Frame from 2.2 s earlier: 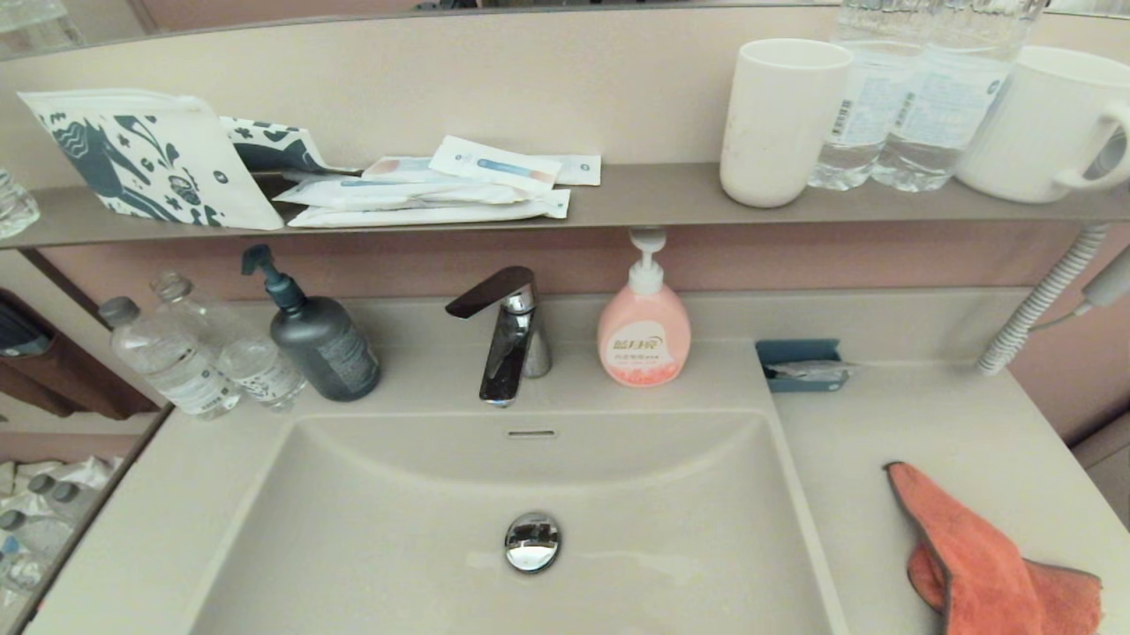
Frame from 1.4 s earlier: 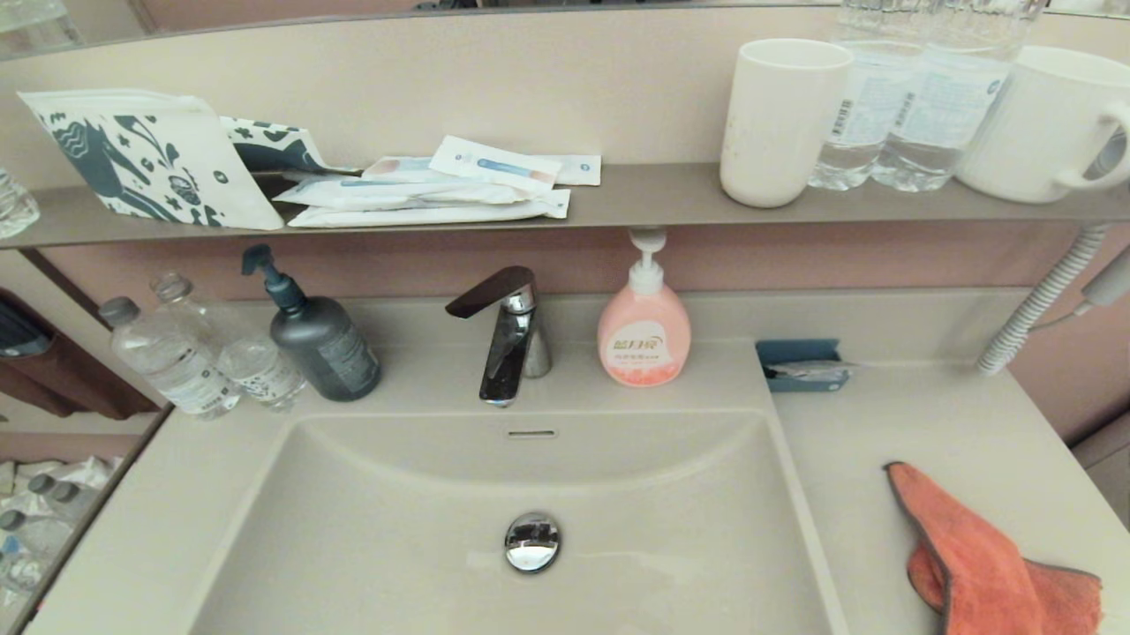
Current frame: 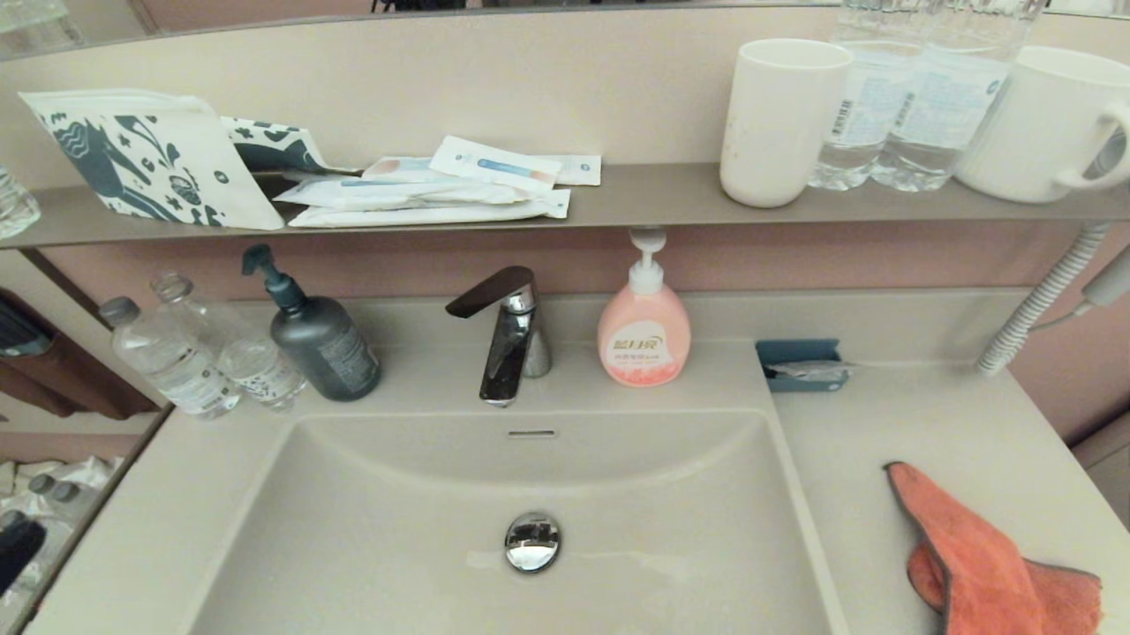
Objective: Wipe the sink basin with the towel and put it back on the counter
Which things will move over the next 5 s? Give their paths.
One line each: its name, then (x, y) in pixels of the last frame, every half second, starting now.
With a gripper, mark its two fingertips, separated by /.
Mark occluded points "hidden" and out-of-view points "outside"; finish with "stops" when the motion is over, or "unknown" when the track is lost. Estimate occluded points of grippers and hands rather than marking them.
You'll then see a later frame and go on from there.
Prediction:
robot's left gripper: (29, 537)/(31, 537) (289, 399)/(291, 399) (436, 382)/(438, 382) (460, 350)/(462, 350) (456, 323)/(458, 323) (445, 295)/(447, 294) (440, 306)/(442, 306) (463, 317)/(465, 317) (462, 303)/(464, 302) (451, 290)/(452, 290) (444, 275)/(446, 275)

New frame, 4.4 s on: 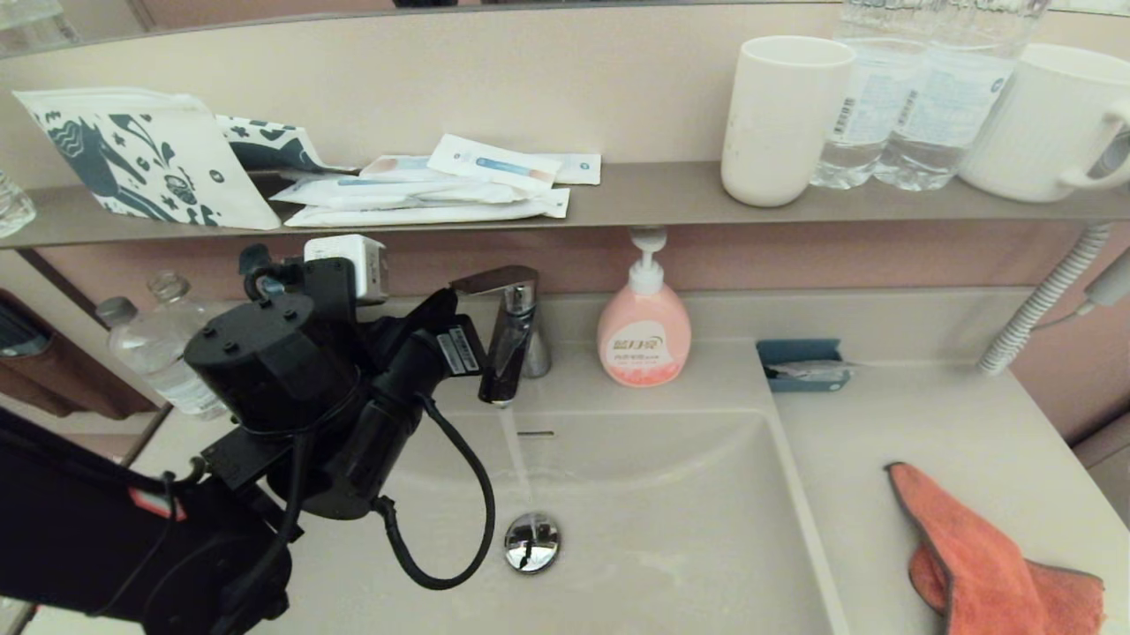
robot's left gripper: (455, 293)/(457, 293) (443, 277)/(445, 277) (457, 273)/(459, 273) (467, 296)/(469, 296) (420, 315)/(422, 315) (310, 352)/(312, 352) (92, 432)/(95, 432) outside outside outside outside

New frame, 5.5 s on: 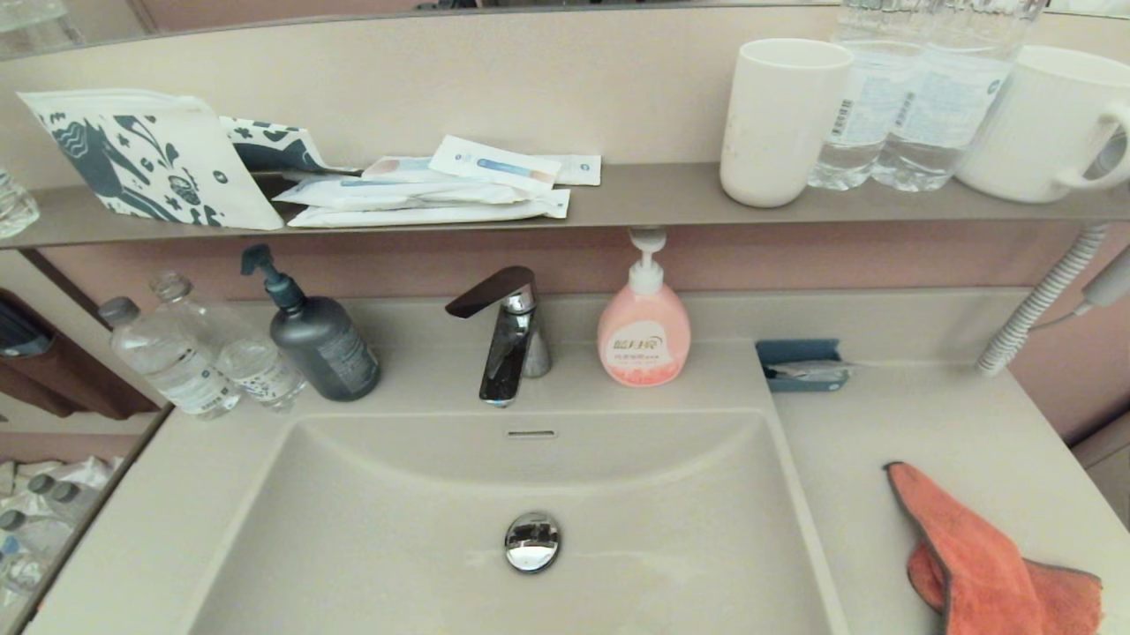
robot's right gripper: outside outside outside outside outside (1097, 561)/(1100, 561) (1043, 629)/(1044, 628) (1030, 630)/(1030, 628) (1023, 630)/(1040, 573) outside/(1025, 560) (968, 620)/(989, 533)

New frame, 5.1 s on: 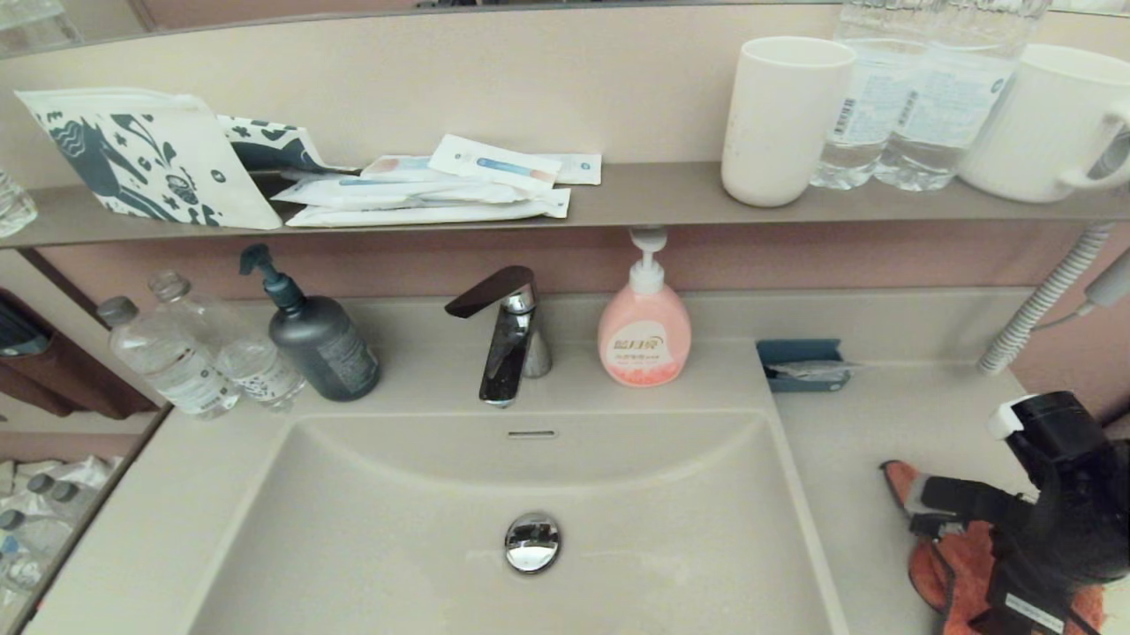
orange towel: (992, 568) (982, 570) (986, 571) (981, 549) (884, 506) (757, 481) (700, 555) (719, 617) (699, 632) hidden hidden
robot's right gripper: (958, 613)/(980, 528) (937, 604)/(953, 536) (955, 565)/(957, 556) (967, 534)/(968, 531) (883, 477)/(885, 474) (753, 461)/(756, 458) (693, 550)/(696, 546) outside outside outside outside

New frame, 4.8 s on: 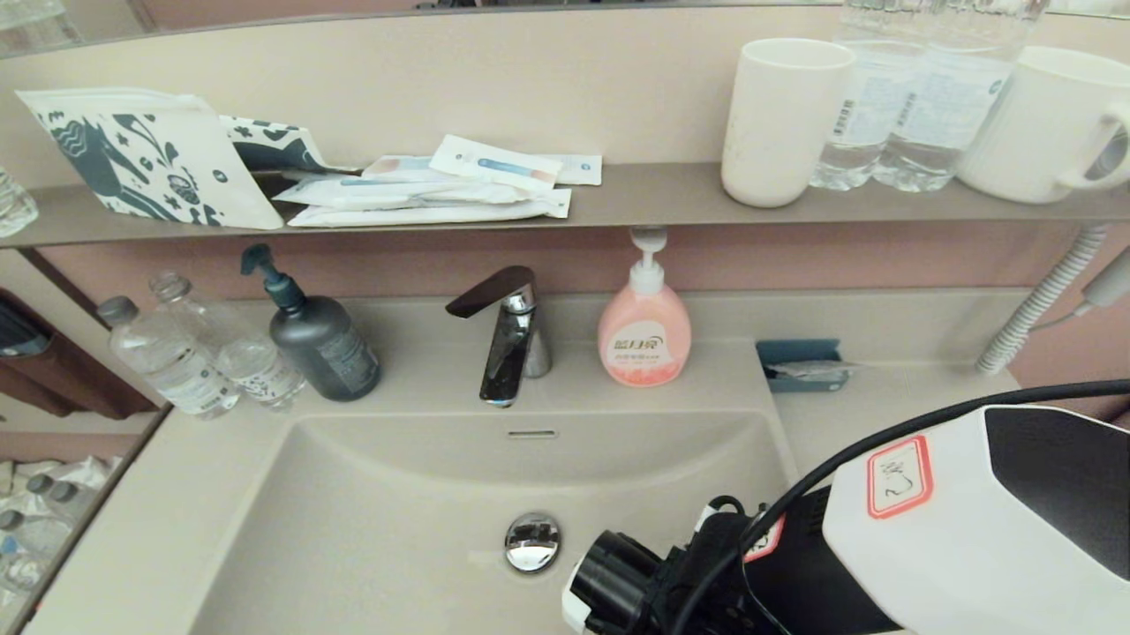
orange towel: hidden hidden hidden hidden hidden hidden (523, 579) (525, 565) (532, 551) (547, 535) (560, 537)
robot's right gripper: outside outside outside outside (544, 633)/(547, 633) (504, 607)/(507, 606) (496, 556)/(499, 554) (497, 527)/(501, 526) (485, 534)/(489, 533) (515, 473)/(519, 472) (546, 476)/(549, 475)

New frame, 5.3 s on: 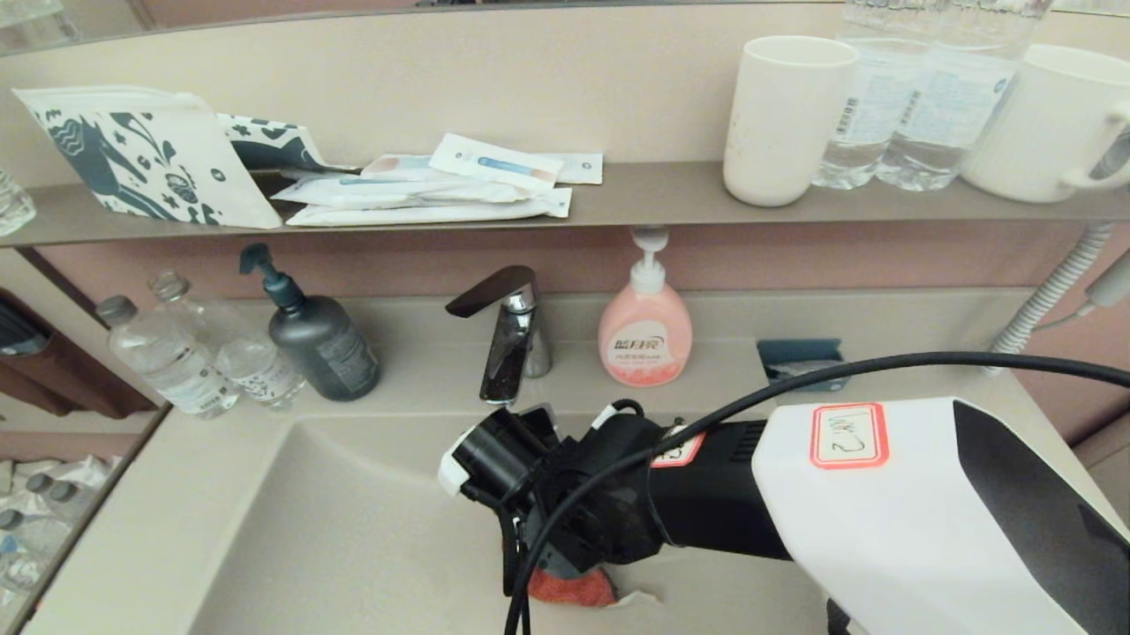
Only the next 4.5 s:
orange towel: (565, 547) (543, 560) (547, 531) (567, 534) (602, 527) (624, 532) (616, 568) hidden hidden hidden
robot's right gripper: (549, 500)/(552, 499) (509, 532)/(512, 530) (539, 518)/(541, 516) (572, 515)/(575, 514) (621, 486)/(624, 485) (634, 477)/(637, 475) (622, 521)/(625, 519) (599, 545)/(602, 543) (583, 612)/(586, 610) outside

